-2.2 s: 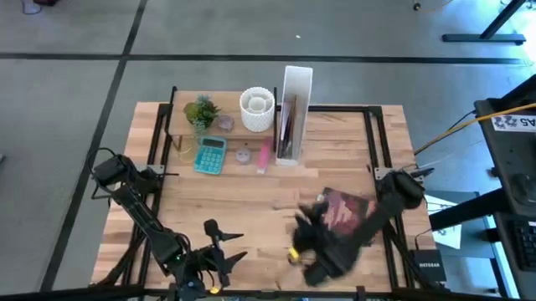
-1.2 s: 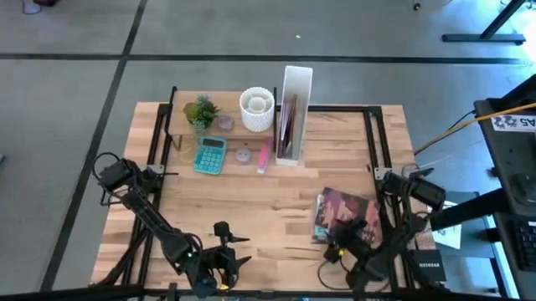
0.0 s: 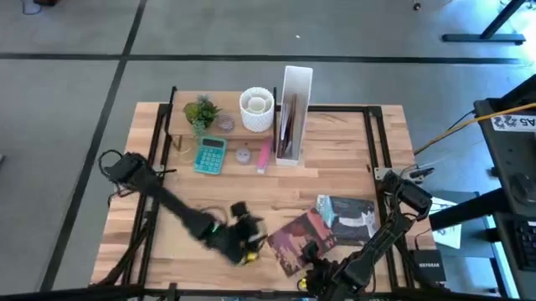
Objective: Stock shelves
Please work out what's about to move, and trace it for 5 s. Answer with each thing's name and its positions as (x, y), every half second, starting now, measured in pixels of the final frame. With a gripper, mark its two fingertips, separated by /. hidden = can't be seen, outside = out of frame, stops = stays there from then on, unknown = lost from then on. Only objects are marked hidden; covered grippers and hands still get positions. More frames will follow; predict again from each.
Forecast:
maroon magazine: (301, 242) (303, 242) (304, 241) (302, 224) (295, 171) (295, 124) (295, 121) (294, 121) (292, 126) (290, 129) (290, 130)
left gripper: (263, 219)/(267, 236) (278, 232)/(281, 237) (276, 233)/(279, 241) (260, 235)/(264, 253) (242, 240)/(248, 257) (236, 240)/(243, 258) (238, 243)/(244, 260) (239, 242)/(245, 259) (240, 241)/(246, 259) stops
right gripper: (300, 257)/(312, 245) (313, 254)/(324, 245) (309, 249)/(325, 244) (317, 230)/(321, 228) (305, 178)/(308, 177) (299, 133)/(302, 131) (296, 131)/(299, 130) (295, 130)/(301, 132) (295, 127)/(300, 128) (295, 126)/(299, 126) (293, 145)/(300, 139)

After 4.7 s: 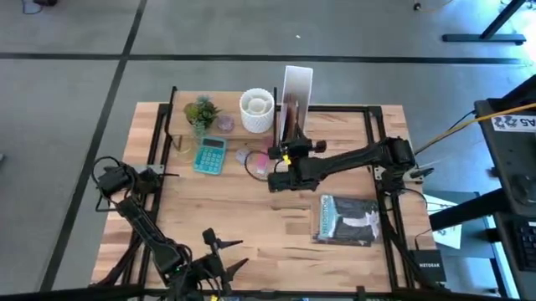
maroon magazine: (290, 130) (290, 130) (290, 130) (290, 130) (289, 131) (289, 131) (288, 131) (287, 130) (288, 126) (286, 116) (289, 105)
right gripper: (295, 126)/(299, 125) (291, 158)/(301, 149) (287, 124)/(301, 120) (286, 113)/(299, 109) (286, 117)/(299, 112) (284, 124)/(298, 120) (283, 130)/(297, 126) (283, 130)/(295, 125) (287, 122)/(291, 121) (287, 109)/(291, 108) (293, 104)/(296, 103)

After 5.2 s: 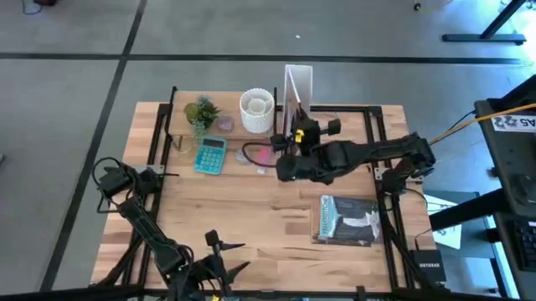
maroon magazine: (292, 101) (292, 107) (292, 111) (292, 114) (290, 118) (285, 120) (281, 126) (278, 135) (277, 141) (276, 148) (279, 155)
right gripper: (296, 105)/(300, 105) (296, 112)/(299, 111) (294, 114)/(297, 113) (292, 115)/(296, 115) (289, 119)/(293, 118) (285, 122)/(288, 121) (281, 133)/(284, 132) (278, 142)/(281, 141) (278, 147)/(281, 146) (279, 154)/(282, 152) (283, 159)/(286, 157)

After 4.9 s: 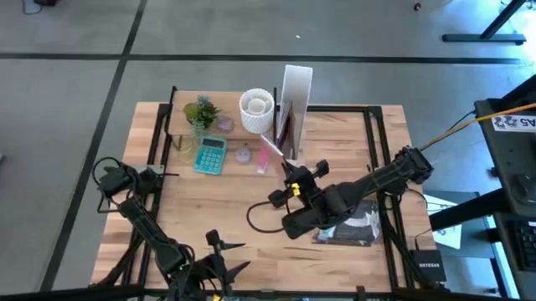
maroon magazine: (277, 159) (284, 139) (286, 137) (285, 134) (284, 131) (281, 132) (279, 131) (284, 119) (286, 124) (289, 129) (290, 131)
right gripper: (281, 163)/(285, 161) (289, 143)/(293, 141) (291, 140)/(294, 138) (291, 140)/(295, 139) (289, 137)/(292, 135) (283, 135)/(287, 134) (280, 133)/(283, 132) (285, 119)/(288, 118) (285, 114)/(296, 112) (281, 137)/(298, 131) (315, 185)/(336, 182)

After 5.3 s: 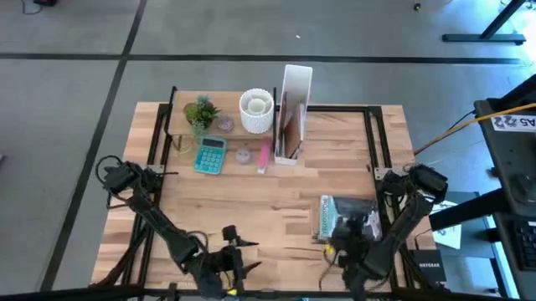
black and teal magazine: (349, 220) (314, 228) (314, 228) (311, 228) (304, 228) (293, 210) (278, 182) (276, 167) (278, 155) (281, 141) (284, 121)
History magazine: (342, 222) hidden hidden hidden (319, 227) (318, 229) stops
left gripper: (259, 243)/(261, 262) (269, 232)/(271, 250) (285, 222)/(286, 238) (293, 222)/(293, 234) (287, 236)/(287, 241) (270, 239)/(271, 249) (246, 240)/(248, 257) (241, 238)/(243, 257) stops
right gripper: (341, 217)/(365, 216) (302, 221)/(319, 214) (310, 231)/(325, 228) (314, 237)/(328, 235) (315, 235)/(326, 231) (304, 217)/(311, 214) (287, 192)/(291, 190) (284, 178)/(287, 176) (284, 165)/(287, 164) (285, 150)/(288, 148) (287, 130)/(291, 129)

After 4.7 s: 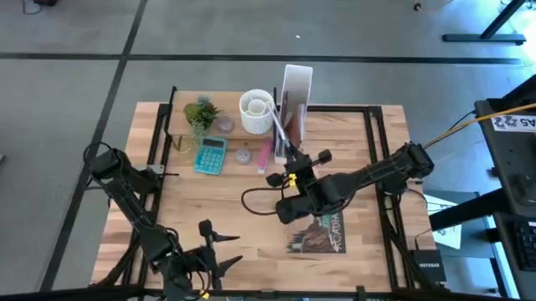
black and teal magazine: (281, 135) (286, 111) (290, 114) (293, 119) (291, 130) stops
left gripper: (240, 237)/(243, 256) (240, 238)/(244, 257) (241, 237)/(244, 256) (242, 236)/(245, 255) (242, 236)/(245, 255) (242, 236)/(245, 255) (255, 241)/(256, 261) (295, 217)/(294, 232) (302, 210)/(301, 224) (297, 209)/(299, 224) (295, 214)/(297, 230)
right gripper: (285, 145)/(288, 143) (289, 120)/(292, 120) (291, 119)/(295, 119) (292, 119)/(298, 119) (286, 131)/(302, 128) (281, 178)/(293, 168) (301, 238)/(321, 225) (313, 240)/(326, 233) (308, 246)/(323, 238) (311, 243)/(319, 239) (313, 245)/(321, 241)

